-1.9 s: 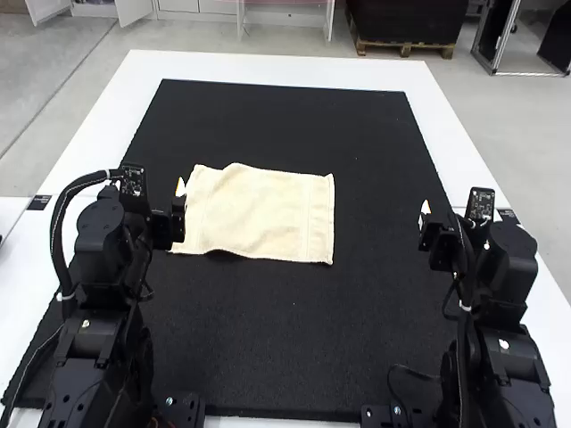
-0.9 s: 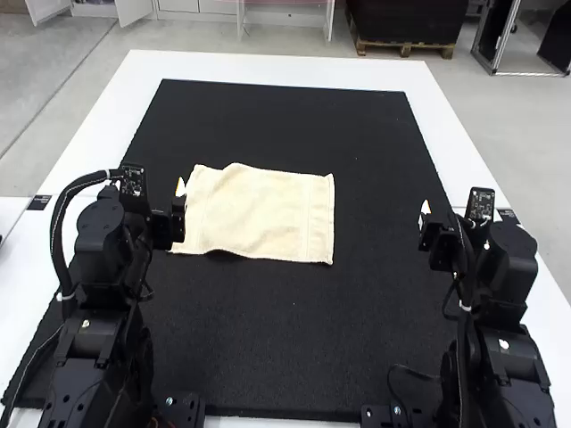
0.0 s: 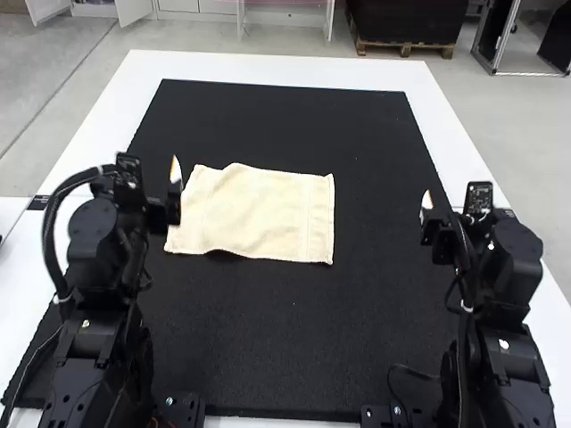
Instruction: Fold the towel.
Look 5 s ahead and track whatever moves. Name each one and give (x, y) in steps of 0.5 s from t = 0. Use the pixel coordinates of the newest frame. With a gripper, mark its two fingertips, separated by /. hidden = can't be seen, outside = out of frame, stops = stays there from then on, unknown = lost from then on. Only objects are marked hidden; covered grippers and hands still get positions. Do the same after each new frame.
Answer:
robot's left gripper: (127, 160)/(175, 164) (88, 118)/(145, 113) (125, 22)/(172, 19) (133, 111)/(175, 114) (132, 166)/(170, 166) (158, 168)/(190, 168) (169, 173)/(198, 176) (177, 175)/(205, 178) (177, 163)/(205, 166) (180, 179)/(204, 180) (192, 180)/(192, 180)
robot's right gripper: (429, 194)/(476, 189) (487, 149)/(549, 150) (475, 72)/(521, 80) (404, 108)/(441, 109) (367, 145)/(398, 144) (343, 165)/(371, 163) (335, 173)/(362, 173) (326, 179)/(351, 180) (312, 187)/(336, 186) (312, 185)/(334, 185) (324, 186)/(324, 186)

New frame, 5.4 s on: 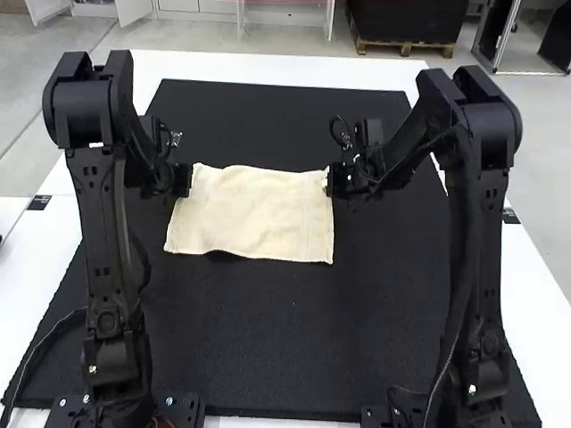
cream towel: (254, 213) (252, 214) (250, 214) (250, 220) (250, 226) (249, 232) (248, 235) stops
robot's left gripper: (191, 179)/(191, 179) (185, 174)/(185, 174) (173, 172)/(173, 172) (175, 180)/(175, 180) (167, 196)/(167, 196) (163, 212)/(163, 212) (144, 222)/(174, 223) (116, 209)/(152, 203) (109, 195)/(145, 186) (110, 185)/(145, 174) (107, 177)/(144, 167)
robot's right gripper: (324, 179)/(324, 179) (327, 170)/(327, 170) (329, 168)/(329, 168) (333, 177)/(333, 177) (335, 198)/(335, 198) (336, 210)/(336, 210) (333, 222)/(348, 223) (326, 224)/(349, 225) (318, 233)/(341, 232) (316, 233)/(337, 231) (318, 238)/(318, 238)

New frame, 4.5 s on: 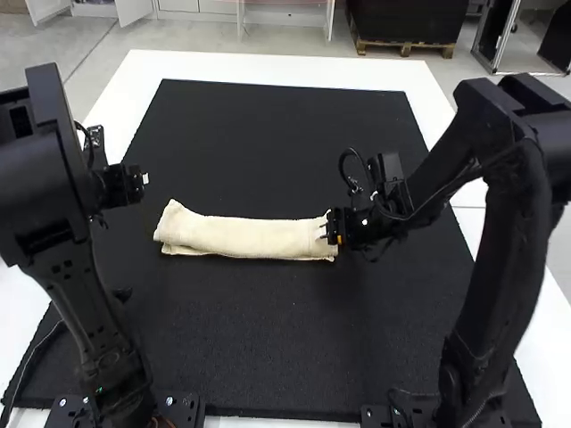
cream towel: (247, 235) (246, 235) (251, 224) (238, 223) (223, 224) (215, 224) (208, 222) (203, 228) stops
robot's left gripper: (110, 185)/(145, 174) (107, 177)/(144, 167) (108, 182)/(145, 171) (109, 186)/(145, 175) (108, 187)/(145, 176) (108, 187)/(145, 176) (108, 187)/(145, 176) (111, 195)/(147, 184) (118, 194)/(153, 183) (119, 193)/(154, 181) (128, 177)/(163, 165)
robot's right gripper: (316, 233)/(337, 231) (318, 238)/(318, 238) (322, 202)/(322, 202) (278, 198)/(278, 198) (233, 204)/(233, 204) (206, 204)/(206, 204) (186, 194)/(186, 194) (188, 183)/(194, 180) (202, 189)/(202, 189) (193, 218)/(193, 218) (194, 209)/(194, 209)

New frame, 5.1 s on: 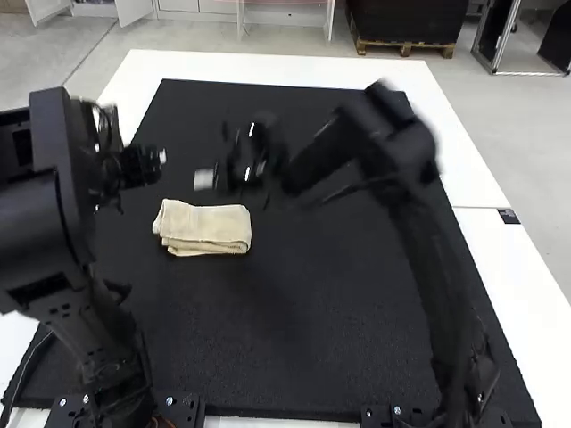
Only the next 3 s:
robot's left gripper: (129, 162)/(163, 150) (157, 63)/(193, 52) (142, 1)/outside (134, 29)/(180, 28) (103, 52)/(159, 56) (100, 90)/(161, 102) (128, 170)/(177, 175)
robot's right gripper: (196, 172)/(196, 172) outside outside outside (484, 44)/(493, 39) (450, 113)/(513, 97) (423, 184)/(469, 181)

